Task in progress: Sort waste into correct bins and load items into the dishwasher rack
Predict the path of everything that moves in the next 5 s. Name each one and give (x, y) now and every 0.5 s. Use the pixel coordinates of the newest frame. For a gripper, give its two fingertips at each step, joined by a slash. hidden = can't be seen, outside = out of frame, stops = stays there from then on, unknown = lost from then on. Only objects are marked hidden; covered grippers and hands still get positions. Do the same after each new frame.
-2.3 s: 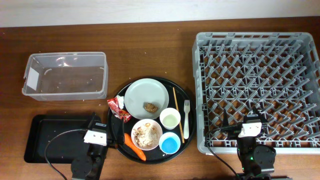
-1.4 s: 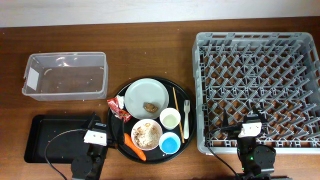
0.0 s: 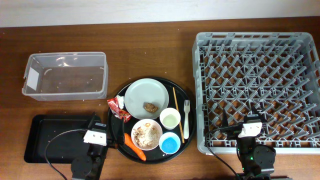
white cup: (170, 118) (170, 118) (170, 118) (170, 118) (170, 118) (170, 119) (171, 116) (169, 100) (163, 80) (171, 89) (178, 95)
robot's left gripper: (95, 113)/(122, 118) (95, 122)/(121, 125) (94, 121)/(121, 125) (99, 105)/(126, 109) (135, 106)/(157, 112) (156, 110)/(170, 117) (164, 115)/(168, 116) (166, 115)/(166, 115) (152, 77)/(152, 77) (157, 84)/(157, 84) (169, 90)/(169, 90)
robot's right gripper: (225, 110)/(252, 107) (225, 114)/(251, 113) (227, 110)/(255, 108) (226, 110)/(254, 109) (230, 114)/(258, 114) (230, 115)/(259, 115) (230, 115)/(259, 115) (230, 116)/(259, 116) (207, 104)/(228, 96) (193, 106)/(195, 93) (193, 107)/(192, 93)

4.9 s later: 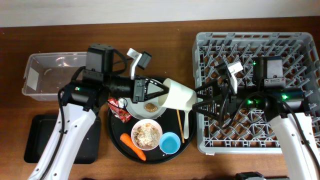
white cup: (178, 96) (181, 93) (185, 92) (185, 90) (184, 88) (183, 85) (200, 81) (230, 75) hidden (314, 102) (312, 103)
robot's left gripper: (168, 90)/(168, 90) (173, 88)/(173, 88) (175, 89)/(175, 89) (175, 88)/(175, 88) (174, 87)/(174, 87) (171, 87)/(177, 89) (149, 84)/(162, 85) (120, 97)/(138, 95) (113, 101)/(133, 99) stops
robot's right gripper: (194, 107)/(192, 93) (189, 109)/(189, 95) (189, 107)/(188, 97) (188, 104)/(187, 91) (188, 101)/(187, 89) (188, 99)/(187, 89) (187, 91)/(191, 84) (220, 85)/(233, 81) (283, 90)/(300, 97) (306, 100)/(319, 110) (308, 97)/(318, 108)

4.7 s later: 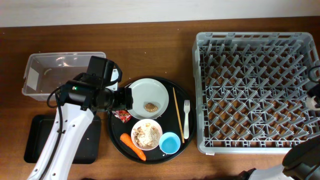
white cup: (314, 102) (311, 103) (312, 107) (311, 107) (311, 107) (308, 107) (307, 107) (308, 106) (310, 104) stops
robot's right gripper: (313, 97)/outside (309, 99)/(319, 110) (305, 99)/outside (306, 103)/(315, 112) (307, 101)/outside (308, 102)/outside (313, 93)/outside (307, 110)/(311, 115) (316, 105)/(319, 110) outside outside

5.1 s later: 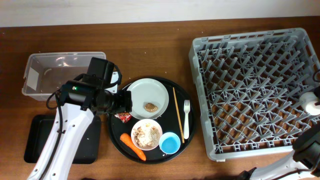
white cup: (311, 103) (311, 106) (311, 106) (312, 107) (315, 103) (314, 101) (312, 100) (308, 100) (302, 104) (297, 107) (297, 107)
robot's right gripper: outside (312, 98)/outside (307, 101)/(319, 119) (308, 103)/(317, 114) (317, 95)/outside (312, 96)/(318, 109) (314, 94)/(319, 107) (310, 94)/(315, 107) (304, 90)/(313, 115) (296, 93)/(308, 113) (239, 99)/(242, 100)

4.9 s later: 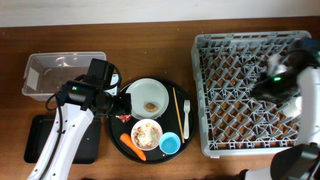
blue cup: (170, 143) (170, 143) (170, 143) (170, 143) (170, 143) (170, 143) (170, 143) (169, 143) (169, 142) (169, 139) (167, 119)
robot's left gripper: (110, 109)/(131, 107) (109, 112)/(130, 110) (111, 115)/(131, 114) (120, 118)/(142, 119) (127, 121)/(150, 124) (129, 121)/(153, 124) (144, 127)/(166, 130) (148, 135)/(166, 140) (151, 138)/(163, 141) (160, 139)/(160, 139) (157, 115)/(157, 115)
robot's right gripper: (247, 96)/(251, 98) (210, 117)/(213, 116) (207, 117)/(210, 117) (211, 111)/(229, 110) (220, 109)/(242, 109) (235, 103)/(263, 108) (237, 102)/(263, 109) (236, 102)/(262, 109) (236, 102)/(262, 109) (236, 102)/(262, 109) (223, 104)/(246, 108)

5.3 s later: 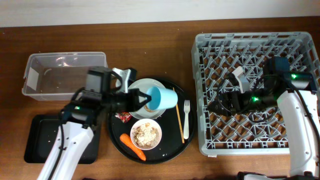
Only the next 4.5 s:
blue cup: (162, 98) (168, 96) (173, 94) (179, 93) (187, 98) (188, 93) (188, 92) (187, 90) stops
robot's left gripper: (150, 98)/(150, 98) (154, 95)/(154, 95) (158, 93)/(158, 93) (168, 93)/(168, 93) (175, 98)/(175, 98) (176, 91)/(176, 91) (176, 92)/(176, 92) stops
robot's right gripper: (208, 108)/(222, 105) (204, 103)/(209, 97) (201, 103)/(203, 97) (194, 107)/(193, 99) (195, 103)/(192, 96) (195, 103)/(192, 95) (195, 102)/(192, 95) (195, 102)/(192, 94) (194, 101)/(192, 93) (194, 99)/(192, 91)

